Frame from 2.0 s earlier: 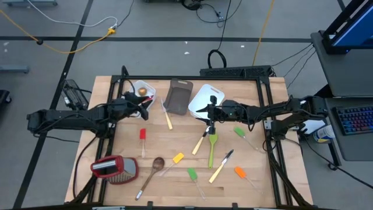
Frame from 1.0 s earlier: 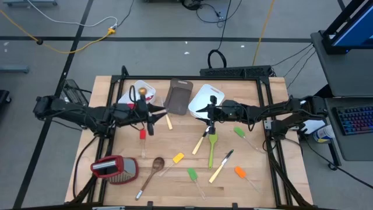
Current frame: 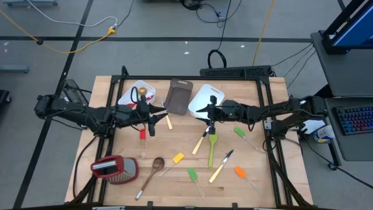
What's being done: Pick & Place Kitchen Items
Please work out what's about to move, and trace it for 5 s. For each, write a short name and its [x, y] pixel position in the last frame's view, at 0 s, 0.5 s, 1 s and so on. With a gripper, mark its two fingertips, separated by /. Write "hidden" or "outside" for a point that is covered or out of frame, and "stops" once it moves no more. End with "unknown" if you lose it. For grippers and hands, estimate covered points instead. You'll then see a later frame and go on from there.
brown wooden spoon: [150, 177] [150, 177] [150, 177] [150, 177] [150, 177] [150, 177] [150, 177] [151, 167] [159, 154] [159, 153] [159, 150]
robot's left gripper: [167, 109]/[168, 114] [174, 116]/[175, 121] [177, 127]/[178, 135] [174, 146]/[175, 154] [155, 163]/[158, 170] [151, 168]/[154, 174] [149, 170]/[152, 177] [156, 161]/[157, 162] [162, 147]/[164, 149] [155, 149]/[159, 154] [156, 154]/[156, 154]

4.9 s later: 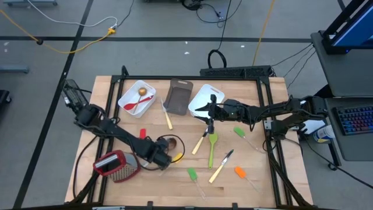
brown wooden spoon: [159, 153] [160, 138] [153, 116] [145, 105] [140, 101] [138, 100] [136, 99] [134, 99] stops
robot's left gripper: [155, 154]/[156, 155] [162, 137]/[162, 137] [152, 115]/[152, 115] [138, 104]/[139, 104] [131, 103]/[131, 104] [134, 102]/[135, 102] [133, 104]/[134, 104] [128, 100]/[132, 102] [125, 96]/[127, 98] [137, 90]/[139, 93] [151, 91]/[154, 93]
robot's right gripper: [194, 116]/[195, 111] [194, 116]/[195, 110] [194, 116]/[195, 110] [194, 116]/[195, 110] [194, 116]/[195, 110] [194, 116]/[195, 110] [194, 116]/[195, 110] [194, 116]/[195, 110] [194, 116]/[195, 110] [194, 117]/[195, 110] [202, 136]/[199, 129]

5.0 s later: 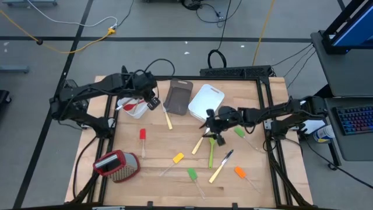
green silicone spoon: [212, 149] [212, 149] [212, 149] [212, 149] [211, 150] [211, 150] [208, 140] [205, 130] [199, 124] [195, 118] [194, 118]
robot's left gripper: [151, 91]/[154, 93] [152, 92]/[154, 95] [152, 92]/[154, 95] [152, 92]/[154, 95] [152, 92]/[154, 95] [153, 91]/[156, 94] [163, 89]/[164, 93] [176, 96]/[177, 100] [182, 114]/[182, 118] [182, 117]/[182, 122] [184, 113]/[184, 122]
robot's right gripper: [202, 136]/[199, 129] [207, 149]/[203, 142] [211, 151]/[207, 144] [213, 154]/[208, 149] [210, 154]/[208, 152] [209, 154]/[208, 153] [204, 140]/[203, 139] [202, 133]/[201, 132] [196, 129]/[195, 127] [192, 118]/[192, 116] [189, 118]/[189, 117]

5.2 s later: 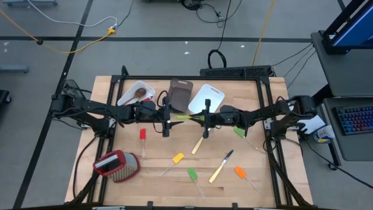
green silicone spoon: [194, 118] [194, 118] [194, 117] [190, 118] [170, 105] [149, 99] [134, 98] [131, 99] [132, 100] stops
robot's left gripper: [184, 113]/[184, 122] [184, 114]/[184, 120] [184, 114]/[184, 117] [181, 116]/[181, 119] [164, 106]/[165, 109] [142, 95]/[144, 98] [130, 97]/[133, 99] [127, 96]/[130, 98] [130, 96]/[132, 98] [132, 98]/[135, 99] [130, 98]/[133, 100]

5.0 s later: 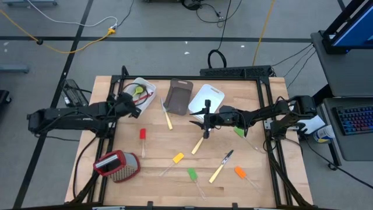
wooden-handled knife: [201, 141] [201, 141] [201, 141] [201, 141] [201, 141] [201, 141] [202, 141] [203, 143] [202, 141] [201, 134] [200, 119]
robot's left gripper: [130, 99]/[133, 100] [128, 96]/[134, 99] [144, 97]/[147, 100] [148, 104]/[152, 107] [156, 110]/[159, 114] stops
robot's right gripper: [189, 121]/[190, 115] [189, 121]/[190, 115] [189, 120]/[190, 115] [189, 121]/[190, 115] [197, 141]/[194, 136] [198, 147]/[195, 143] [198, 150]/[195, 145] [197, 148]/[196, 146] [195, 146]/[194, 144] [195, 140]/[194, 137] [193, 120]/[192, 118]

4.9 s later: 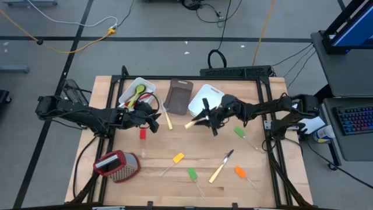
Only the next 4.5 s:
wooden-handled knife: [200, 120] [199, 110] [200, 106] [202, 103] [202, 103] [203, 104] [203, 104] [203, 104] [205, 104] [212, 106]
gray plastic bin: [178, 97] [178, 97] [178, 97] [178, 97] [178, 97] [178, 97] [178, 97] [178, 97] [180, 95] [190, 90]
robot's left gripper: [159, 111]/[161, 114] [159, 110]/[162, 113] [159, 110]/[162, 113] [159, 110]/[162, 113] [159, 110]/[162, 113] [161, 112]/[164, 114] [171, 118]/[174, 120] [170, 121]/[174, 122] [168, 122]/[173, 123] [163, 123]/[167, 125]
robot's right gripper: [193, 123]/[192, 121] [192, 114]/[191, 111] [192, 108]/[192, 105] [193, 107]/[193, 103] [192, 109]/[192, 103] [191, 114]/[190, 109] [190, 123]/[188, 117] stops

